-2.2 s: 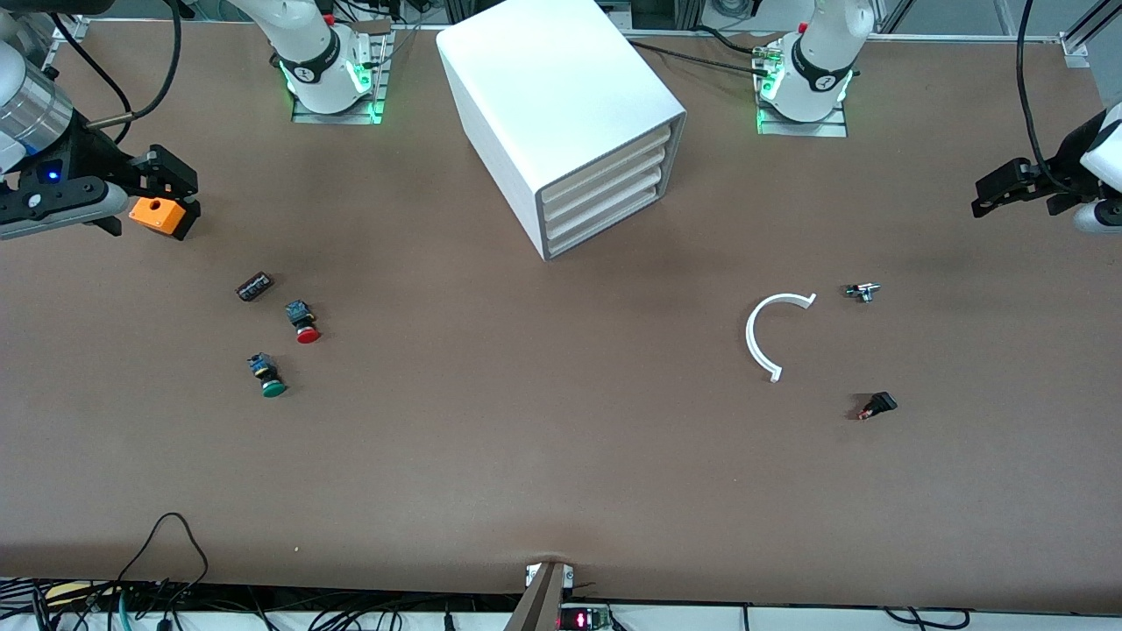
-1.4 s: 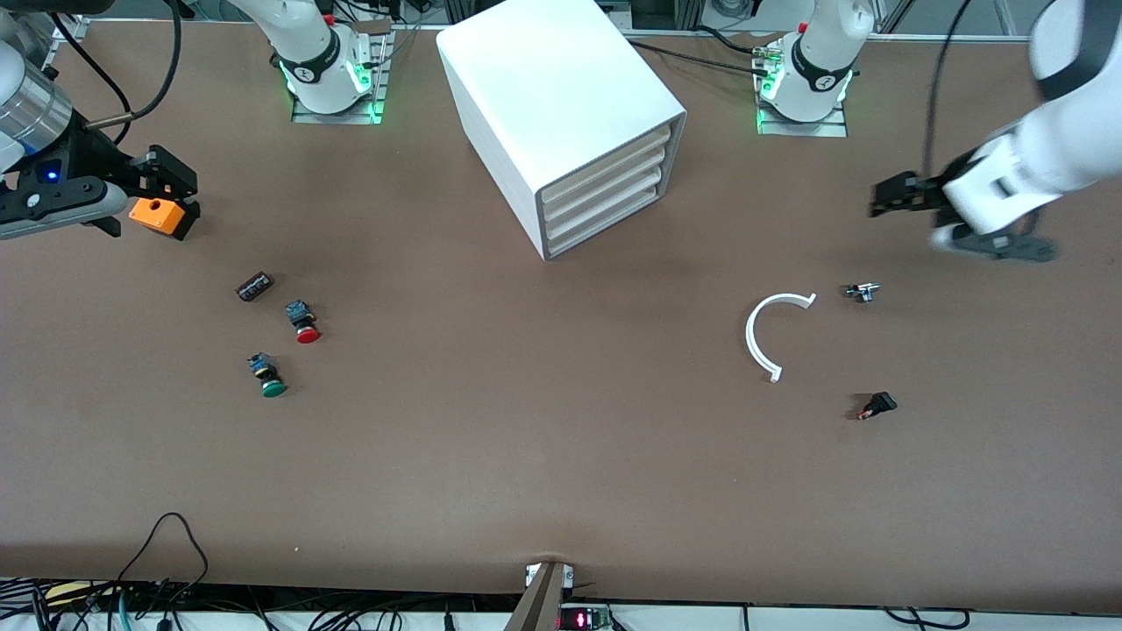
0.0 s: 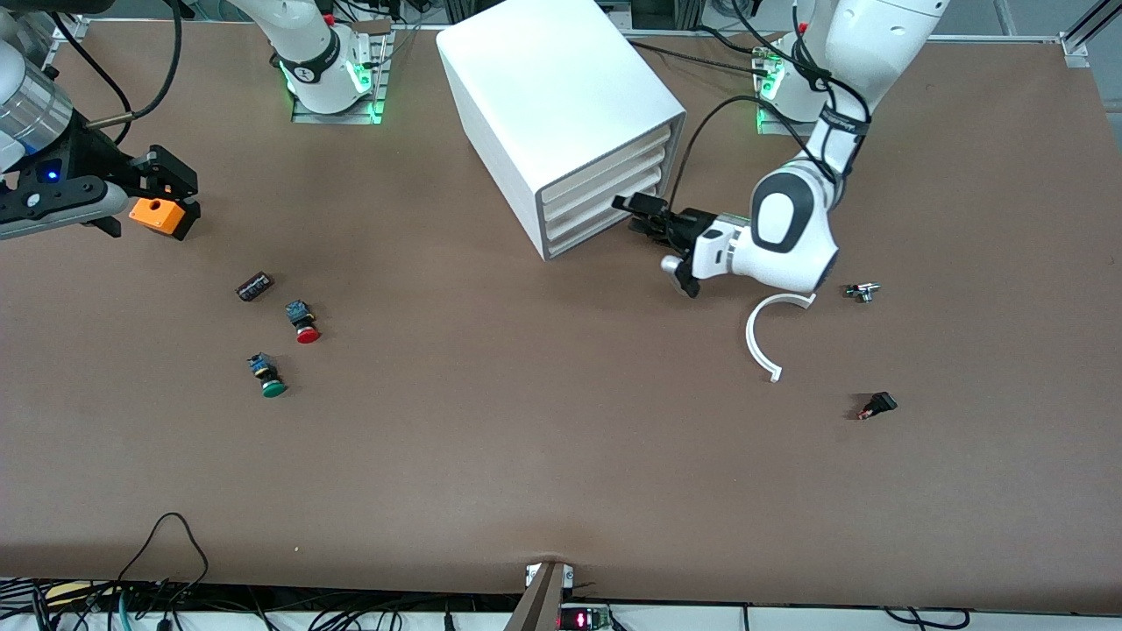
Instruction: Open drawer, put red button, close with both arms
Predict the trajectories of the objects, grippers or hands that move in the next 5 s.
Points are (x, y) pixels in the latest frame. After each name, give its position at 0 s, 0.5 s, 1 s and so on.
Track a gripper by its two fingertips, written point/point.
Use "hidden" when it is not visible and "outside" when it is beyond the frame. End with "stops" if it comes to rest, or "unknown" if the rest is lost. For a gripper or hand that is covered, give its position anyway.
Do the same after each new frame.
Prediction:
white drawer: (586, 149) (586, 149) (586, 149) (586, 150) (591, 159) (606, 181) (620, 199) (627, 209) stops
robot's left gripper: (614, 203)/(629, 224) (586, 183)/(594, 201) (586, 185)/(590, 196) (586, 186)/(588, 190) (594, 198)/(596, 202) (610, 221)/(612, 225) (627, 242)/(629, 246) (639, 253)/(643, 260) (672, 246)/(692, 259) (799, 251)/(831, 268) (900, 243)/(952, 252)
robot's right gripper: (122, 231)/(194, 214) (122, 231)/(195, 214) (122, 231)/(195, 214) (123, 232)/(195, 214) (123, 232)/(196, 214) (124, 235)/(196, 218) (126, 247)/(198, 230) (182, 282)/(244, 265) (236, 310)/(284, 286) (270, 313)/(310, 290) (281, 314)/(308, 299)

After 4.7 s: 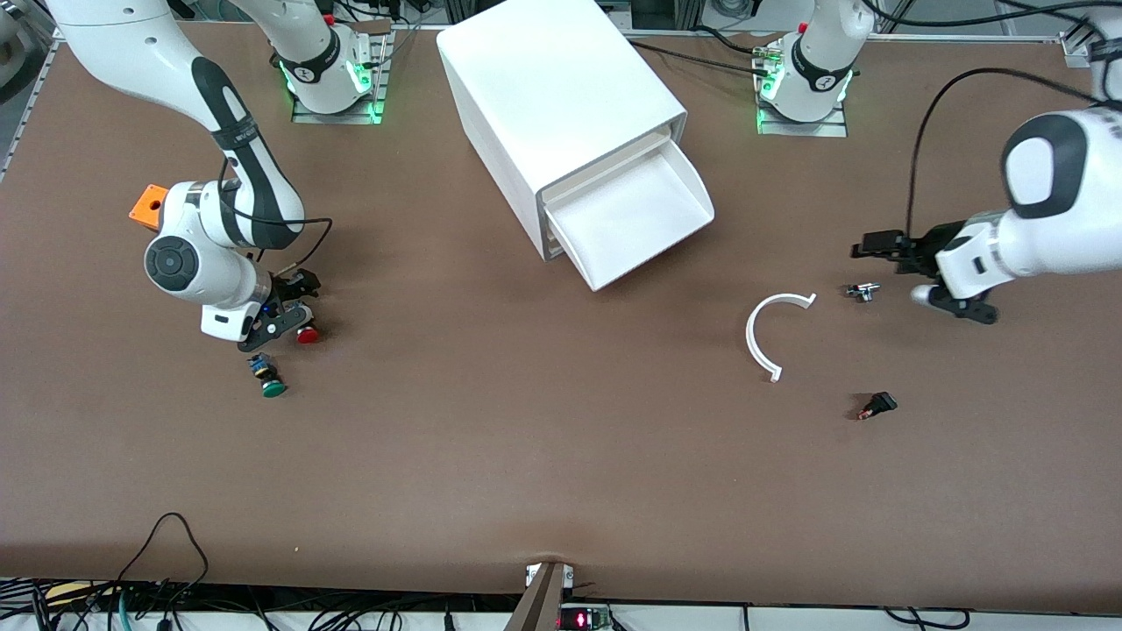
red push button: (303, 321) (303, 324) (305, 331) (346, 323) (404, 310) (495, 281) (591, 240) (622, 227) stops
robot's left gripper: (854, 252)/(896, 267) (914, 224)/(973, 225) (936, 205)/(1003, 201) (956, 207)/(1026, 200) (964, 220)/(1033, 214) (968, 220)/(1037, 214) (966, 222)/(1035, 216) (972, 228)/(1042, 226) (970, 229)/(1039, 227) (924, 231)/(992, 232) (828, 249)/(886, 247)
robot's right gripper: (275, 314)/(311, 293) (285, 312)/(303, 303) (288, 320)/(305, 311) (284, 326)/(302, 316) (328, 313)/(349, 303) (484, 257)/(507, 247) (584, 214)/(607, 206) (608, 213)/(630, 207) (613, 211)/(634, 207) (607, 211)/(647, 204) (517, 262)/(577, 257)

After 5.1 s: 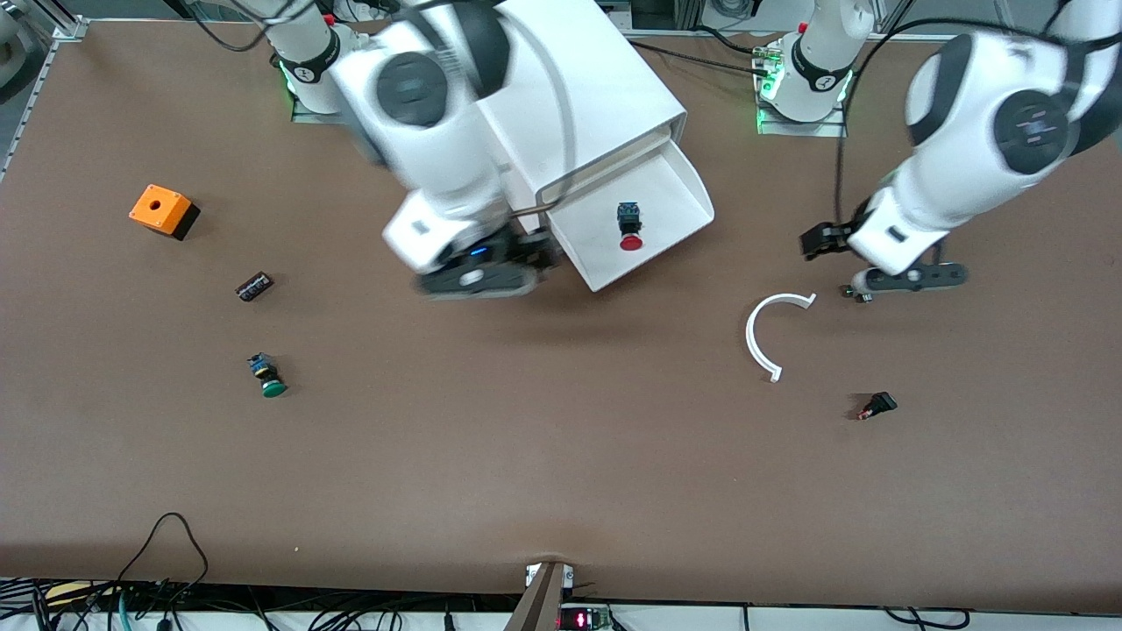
white drawer: (626, 210) (626, 210) (625, 209) (623, 207) (599, 173) (587, 152) stops
red push button: (629, 224) (629, 224) (628, 224) (626, 223) (599, 193) hidden hidden hidden hidden hidden hidden
robot's left gripper: (807, 255)/(864, 251) (720, 283)/(768, 267) (674, 305)/(714, 284) (626, 283)/(663, 257) (592, 254)/(627, 227) (572, 230)/(608, 203) (571, 227)/(606, 201) (639, 264)/(680, 242) (749, 270)/(798, 260) (863, 256)/(917, 256) (929, 226)/(993, 228)
robot's right gripper: (478, 278)/(539, 275) (305, 300)/(371, 288) (137, 230)/(203, 206) (138, 225)/(205, 201) (129, 227)/(198, 204) stops

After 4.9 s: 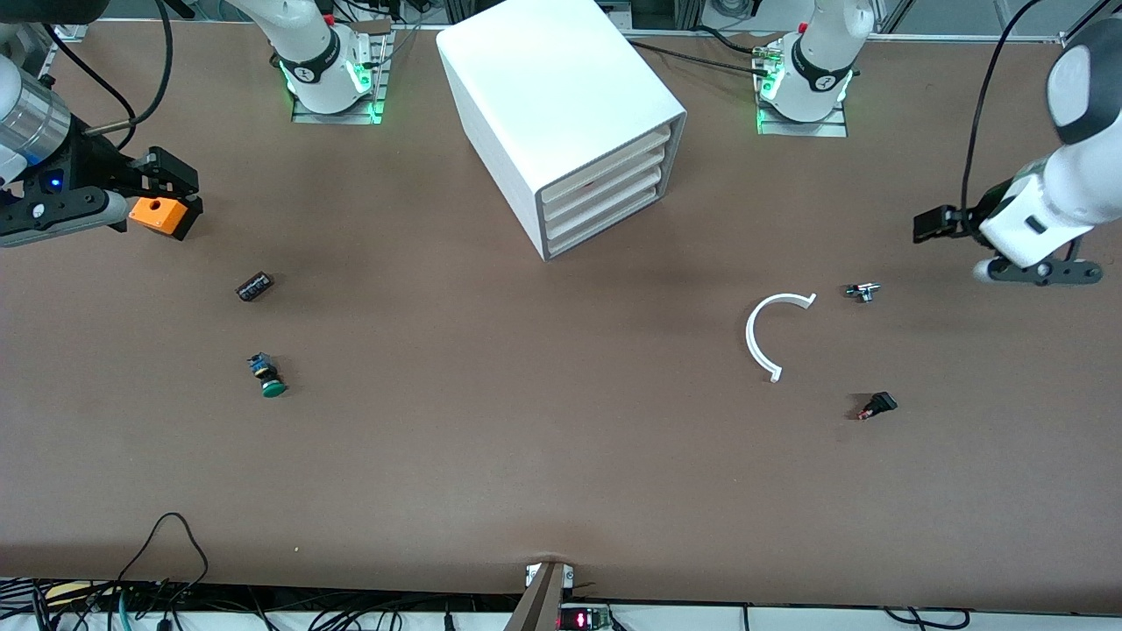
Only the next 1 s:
robot's left gripper: (918, 236)/(980, 238) (954, 206)/(1023, 209) (971, 210)/(1043, 212)

